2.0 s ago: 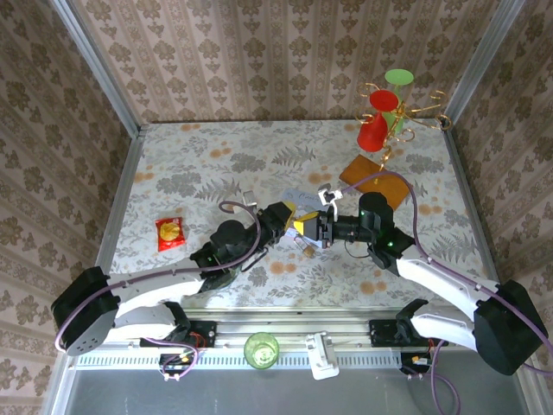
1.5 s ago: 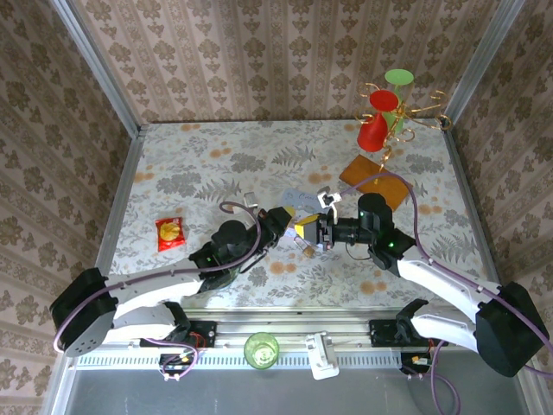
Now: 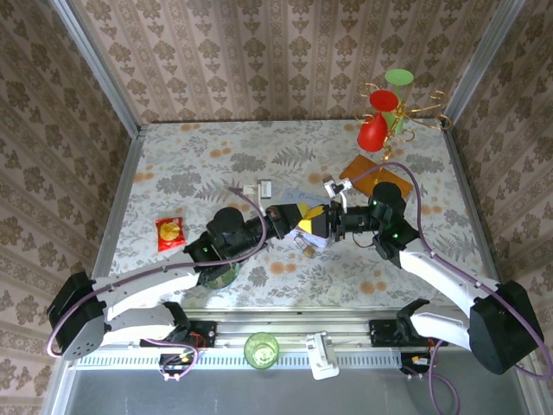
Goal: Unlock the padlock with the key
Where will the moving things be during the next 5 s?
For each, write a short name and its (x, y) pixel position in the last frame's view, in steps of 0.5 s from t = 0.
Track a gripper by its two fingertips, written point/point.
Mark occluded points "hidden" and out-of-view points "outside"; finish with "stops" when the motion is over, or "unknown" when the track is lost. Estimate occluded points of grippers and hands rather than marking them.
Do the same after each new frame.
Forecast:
light blue tin box: (305, 217) (305, 217) (305, 216) (305, 214) (304, 211) (303, 207) stops
brass padlock: (305, 247) (305, 247) (305, 247) hidden hidden hidden hidden (308, 237) (307, 239) (308, 236) (309, 235)
small silver key: (314, 258) (314, 258) (314, 258) hidden hidden hidden hidden (318, 248) (316, 249) (318, 245) (319, 245)
robot's left gripper: (306, 205)/(306, 205) (304, 206)/(310, 206) (280, 213)/(301, 210) (281, 245)/(306, 241) (295, 245)/(312, 240) (304, 239)/(315, 235) (309, 237)/(316, 234) (306, 238)/(308, 238) (305, 238)/(305, 238) stops
robot's right gripper: (299, 223)/(299, 221) (300, 224)/(300, 224) (307, 229)/(307, 229) (317, 239)/(317, 239) (319, 233)/(319, 233) (319, 228)/(319, 228) (318, 225)/(318, 225) (321, 223)/(321, 223) (327, 241)/(327, 241) (324, 253)/(324, 253) (321, 252)/(321, 252)

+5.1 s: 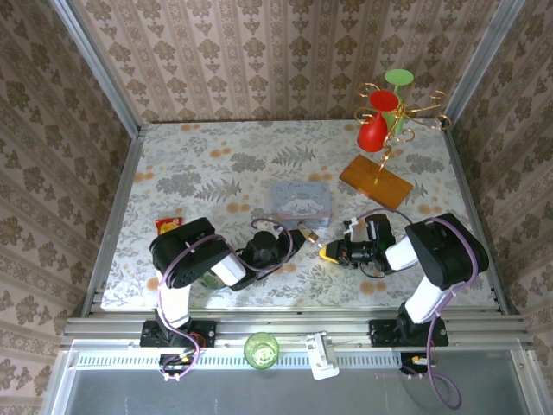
robot's left gripper: (306, 234)/(306, 234) (305, 239)/(308, 237) (303, 239)/(318, 230) (309, 233)/(322, 224) (308, 234)/(317, 226) (309, 232)/(318, 225) (311, 230)/(313, 228) (305, 234)/(307, 233) stops
robot's right gripper: (320, 253)/(320, 253) (327, 248)/(327, 248) (336, 220)/(336, 220) (332, 214)/(332, 214) (331, 213)/(331, 213) (328, 218)/(328, 218) (329, 218)/(329, 218) (332, 228)/(332, 228) (323, 248)/(323, 248) (314, 257)/(314, 257) (313, 253)/(313, 253)

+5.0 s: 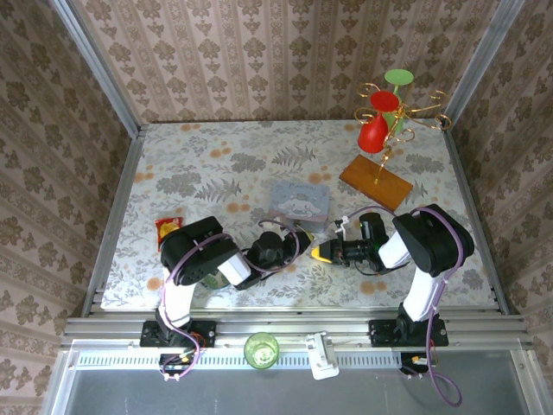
light blue tin box: (299, 207) (300, 207) (302, 207) (304, 207) (306, 206) (308, 206) (308, 206) (311, 205) (313, 205) stops
robot's right gripper: (313, 253)/(313, 253) (314, 249)/(314, 249) (314, 246)/(314, 246) (315, 248)/(315, 248) (314, 247)/(314, 247) (315, 248)/(315, 248) (316, 247)/(316, 247) (317, 242)/(317, 242) (319, 242)/(319, 242) stops

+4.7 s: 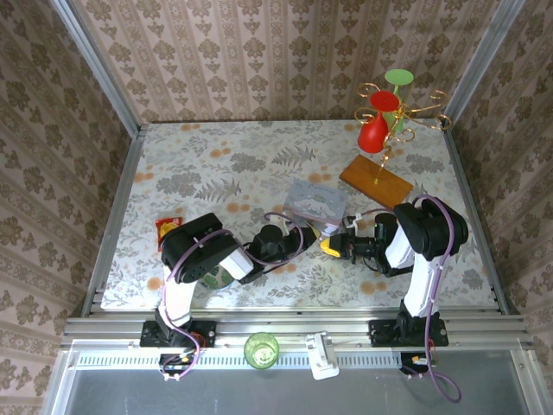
light blue tin box: (315, 206) (317, 204) (318, 203) (319, 202) (320, 201) (321, 200) stops
small silver key: (321, 239) (324, 235) (326, 233) (326, 232) (327, 231) (328, 230) (330, 229) (330, 227) (331, 224) stops
robot's left gripper: (317, 234)/(319, 233) (320, 230)/(321, 230) (320, 229)/(321, 228) (320, 228)/(321, 228) (324, 218)/(325, 217) (326, 214)/(327, 213) (326, 225)/(326, 224) (326, 225)/(327, 224) (327, 222)/(328, 221) (327, 219)/(328, 218) (329, 214)/(330, 213)
robot's right gripper: (322, 244)/(322, 244) (323, 240)/(323, 240) (324, 237)/(324, 237) (325, 236)/(325, 236) (326, 227)/(326, 227) (327, 223)/(327, 223) (330, 232)/(330, 232) (330, 232)/(330, 232) (330, 228)/(330, 228) (329, 226)/(329, 226) (326, 225)/(326, 225)

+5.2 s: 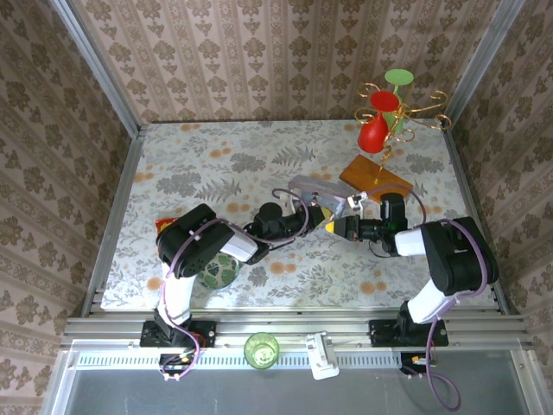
brass padlock: (320, 206) (317, 221) (315, 224) (312, 230) (311, 232) stops
small silver key: (330, 220) (327, 232) (324, 235) (318, 241) (316, 243) (313, 250) stops
robot's left gripper: (330, 215)/(330, 215) (323, 231)/(324, 231) (321, 232)/(321, 231) (315, 237)/(317, 236) (304, 238)/(312, 233) (298, 230)/(310, 229) (302, 242)/(313, 243) (303, 235)/(312, 235) (307, 237)/(313, 236) (312, 236)/(312, 236) (307, 237)/(307, 237)
robot's right gripper: (327, 226)/(327, 226) (328, 230)/(328, 230) (327, 232)/(327, 232) (321, 238)/(321, 238) (321, 246)/(321, 246) (318, 249)/(318, 249) (315, 246)/(315, 246) (313, 246)/(313, 246) stops

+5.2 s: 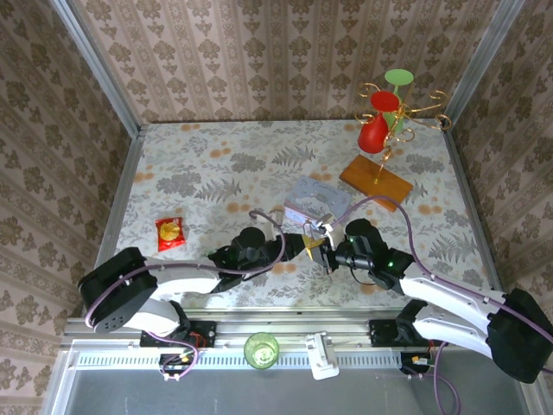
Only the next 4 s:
robot's left gripper: (306, 238)/(306, 238) (304, 239)/(304, 239) (286, 236)/(288, 235) (293, 219)/(309, 217) (293, 243)/(309, 241) (304, 233)/(316, 232) (311, 230)/(321, 230) (313, 229)/(323, 229) (315, 227)/(323, 225)
robot's right gripper: (309, 247)/(309, 247) (310, 249)/(310, 249) (312, 250)/(312, 250) (324, 243)/(324, 243) (334, 243)/(334, 243) (337, 241)/(337, 241) (339, 234)/(339, 234) stops

